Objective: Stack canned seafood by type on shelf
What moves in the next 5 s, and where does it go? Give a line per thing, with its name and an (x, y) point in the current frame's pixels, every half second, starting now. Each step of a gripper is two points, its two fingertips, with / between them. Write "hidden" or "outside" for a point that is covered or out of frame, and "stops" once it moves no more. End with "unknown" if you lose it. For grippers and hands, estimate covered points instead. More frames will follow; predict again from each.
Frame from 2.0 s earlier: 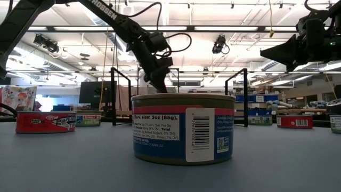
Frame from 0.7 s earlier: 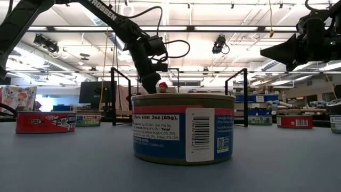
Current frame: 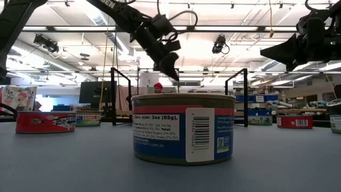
robot's left gripper: (179, 80)/(179, 80) (198, 66)/(198, 66) (189, 44)/(189, 44) (186, 37)/(187, 37) (188, 35)/(188, 35) (189, 33)/(190, 32) (190, 33)/(190, 32) (184, 51)/(184, 51) (179, 62)/(179, 62) (176, 67)/(176, 67) (177, 63)/(177, 63)

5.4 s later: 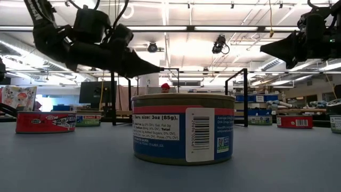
robot's left gripper: (160, 69)/(160, 69) (160, 70)/(160, 70) (160, 67)/(160, 67) (160, 68)/(160, 68) (160, 68)/(160, 68) (160, 69)/(160, 69) (160, 70)/(160, 70) (160, 69)/(160, 69) (158, 76)/(158, 76) stops
robot's right gripper: (260, 49)/(260, 50) (260, 43)/(260, 44) (262, 33)/(262, 33) (266, 16)/(265, 17) (249, 9)/(249, 9) (216, 22)/(216, 22) (204, 55)/(204, 56) (189, 74)/(190, 75) (189, 106)/(190, 104) (197, 120)/(196, 117) (198, 117)/(198, 116)

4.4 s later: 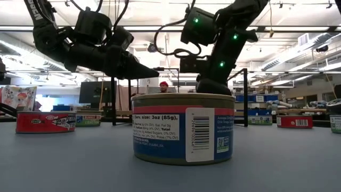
robot's left gripper: (159, 74)/(159, 74) (159, 74)/(159, 74) (159, 74)/(159, 74) (159, 75)/(159, 75) (159, 75)/(159, 75) (159, 75)/(159, 75) (159, 75)/(159, 75) (159, 75)/(159, 75) (158, 69)/(158, 69) stops
robot's right gripper: (196, 118)/(196, 115) (197, 118)/(197, 118) (191, 100)/(191, 100) (183, 91)/(183, 91) (186, 95)/(187, 95) (187, 89)/(187, 89) (190, 93)/(190, 94) (184, 84)/(188, 91) (183, 70)/(189, 79) (184, 70)/(192, 76) (186, 79)/(195, 83)

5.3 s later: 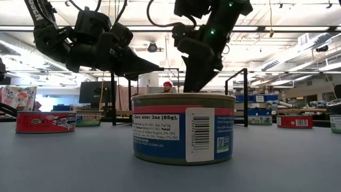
robot's right gripper: (186, 93)/(194, 94) (189, 96)/(194, 97) (186, 83)/(187, 83) (181, 69)/(183, 70) (185, 80)/(186, 82) (209, 112)/(208, 111) (214, 121)/(212, 118) (211, 119)/(210, 118) (191, 96)/(191, 96) (184, 88)/(184, 88) (190, 94)/(191, 95)

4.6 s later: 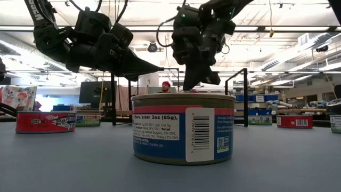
red tuna can: (189, 107) (192, 109) (188, 102) (182, 99) (181, 102) (181, 106) stops
robot's right gripper: (186, 89)/(186, 89) (189, 92)/(189, 93) (183, 82)/(184, 82) (179, 75)/(179, 75) (179, 87)/(179, 88) (178, 89)/(181, 94) (179, 92)/(184, 99) (177, 84)/(185, 94) (170, 75)/(183, 82) (171, 79)/(186, 84) (172, 91)/(188, 95)

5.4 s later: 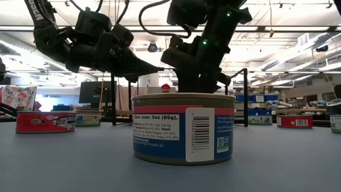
red tuna can: hidden (180, 82) (178, 78) (179, 89) (182, 100) (184, 103) hidden hidden hidden hidden hidden
robot's right gripper: (180, 106)/(192, 108) (184, 91)/(189, 92) (179, 77)/(180, 73) (182, 89)/(182, 84) (182, 96)/(182, 91) (182, 96)/(182, 92) (180, 104)/(180, 99) (178, 102)/(177, 95) (174, 99)/(175, 93) (175, 94)/(176, 93) (179, 95)/(179, 95)

